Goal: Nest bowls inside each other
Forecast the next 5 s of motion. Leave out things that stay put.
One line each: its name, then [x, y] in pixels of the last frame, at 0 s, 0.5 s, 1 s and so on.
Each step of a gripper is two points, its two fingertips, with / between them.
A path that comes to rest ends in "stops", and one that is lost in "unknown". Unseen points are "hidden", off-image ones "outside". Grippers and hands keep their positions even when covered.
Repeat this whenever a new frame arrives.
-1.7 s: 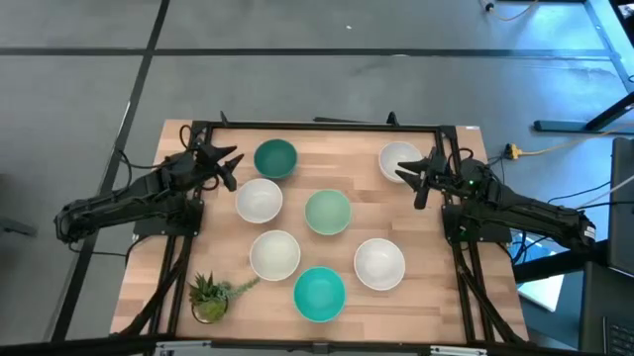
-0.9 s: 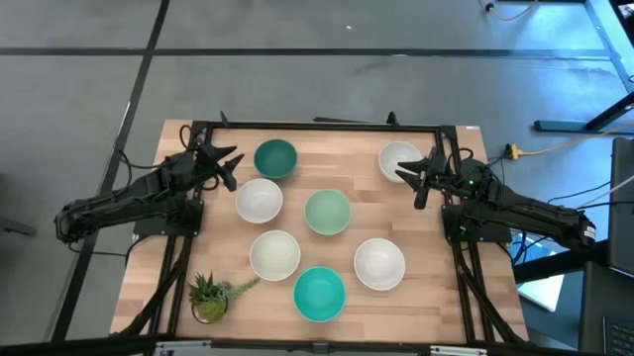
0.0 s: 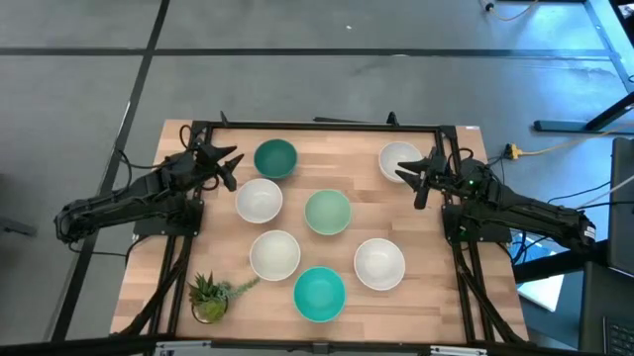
robot's right gripper: [396, 171]/[398, 164] [396, 171]/[398, 164] [397, 167]/[400, 159] [398, 165]/[400, 158] [398, 163]/[403, 152] [398, 163]/[404, 151] [397, 166]/[402, 153] [395, 162]/[401, 149] [397, 173]/[404, 161] [389, 179]/[394, 167] [389, 177]/[394, 166]

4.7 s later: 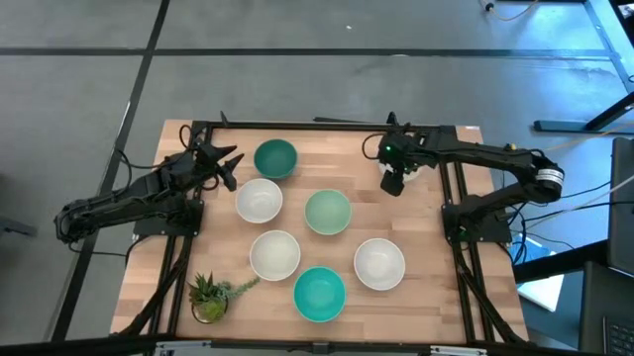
white bowl: [400, 162] [400, 162] [400, 162] [400, 162] [400, 162] [400, 162] [399, 159] [381, 161] [353, 178] [331, 202] [330, 205]
robot's right gripper: [387, 176]/[393, 164] [390, 178]/[396, 167] [391, 178]/[397, 168] [391, 179]/[396, 170] [393, 181]/[398, 173] [391, 179]/[395, 173] [393, 176]/[393, 176] [371, 176]/[371, 176] [350, 200]/[350, 199] [330, 229]/[330, 228] [324, 229]/[324, 228]

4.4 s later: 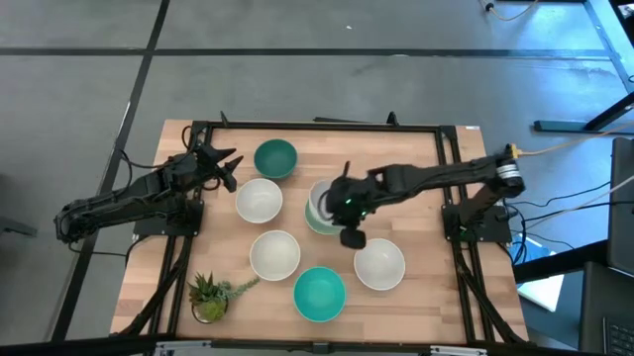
white bowl: [379, 264] [379, 264] [379, 264] [379, 264] [379, 264] [379, 264] [379, 264] [379, 264] [375, 261] [367, 256] [347, 232]
robot's right gripper: [334, 225]/[334, 224] [326, 230]/[326, 230] [323, 229]/[323, 224] [321, 228]/[323, 214] [347, 226]/[349, 209] [371, 241]/[375, 226] [383, 254]/[388, 241] [390, 251]/[394, 243] [390, 249]/[390, 249] [376, 236]/[376, 235] [353, 191]/[353, 191]

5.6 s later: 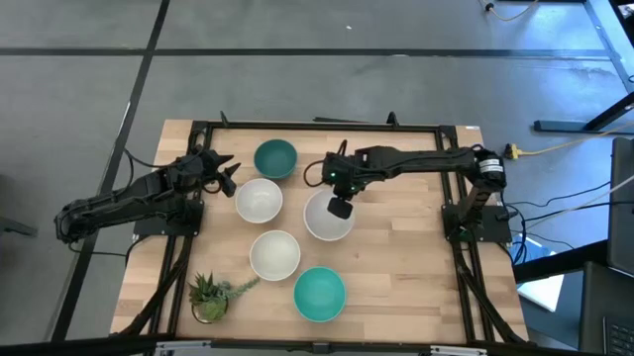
robot's left gripper: [234, 157]/[240, 163] [234, 157]/[240, 163] [234, 157]/[240, 164] [235, 156]/[241, 163] [245, 164]/[249, 172] [250, 168]/[254, 175] [245, 173]/[250, 180] [244, 182]/[249, 188] [244, 185]/[250, 191] stops
robot's right gripper: [336, 195]/[336, 194] [334, 202]/[337, 195] [330, 179]/[334, 167] [368, 176]/[373, 164] [374, 183]/[379, 173] stops

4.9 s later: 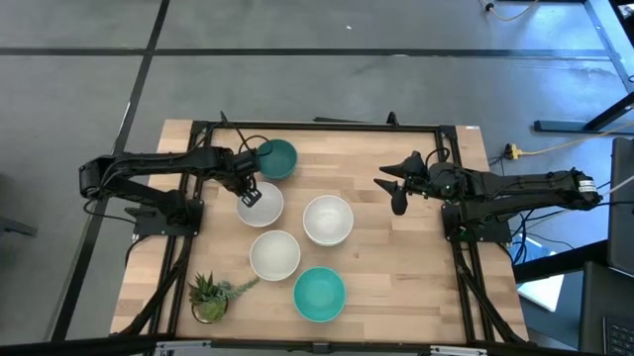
white bowl: [260, 204] [267, 195] [290, 203] [313, 210] [322, 215] stops
robot's left gripper: [246, 188]/[247, 189] [255, 178]/[255, 178] [286, 178]/[286, 178] [313, 185]/[313, 185] [318, 196]/[318, 196] [318, 194]/[318, 197] [313, 183]/[314, 195] [287, 162]/[288, 175] [265, 193]/[267, 205] [274, 224]/[274, 236] [272, 228]/[273, 240]

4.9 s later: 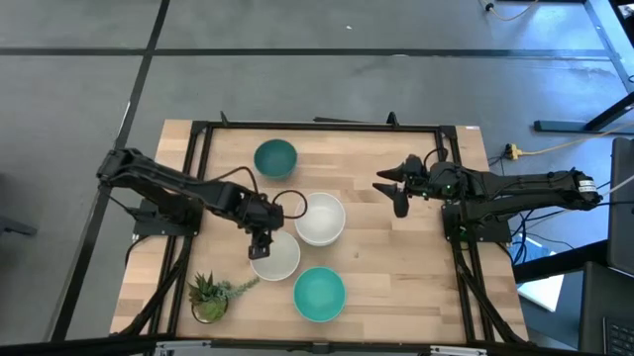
cream bowl: [274, 255] [274, 255] [275, 254] [276, 251] [283, 238] [304, 222] [313, 212] [319, 214] [323, 221] stops
robot's left gripper: [272, 228]/[273, 240] [274, 225]/[276, 236] [274, 228]/[275, 235] [275, 231]/[275, 232] [276, 216]/[276, 216] [303, 198]/[303, 198] [310, 192]/[310, 192] [319, 195]/[319, 195] [316, 198]/[317, 200] [317, 195]/[321, 204] [303, 167]/[307, 177]
robot's right gripper: [373, 185]/[377, 175] [372, 193]/[375, 182] [373, 195]/[374, 184] stops

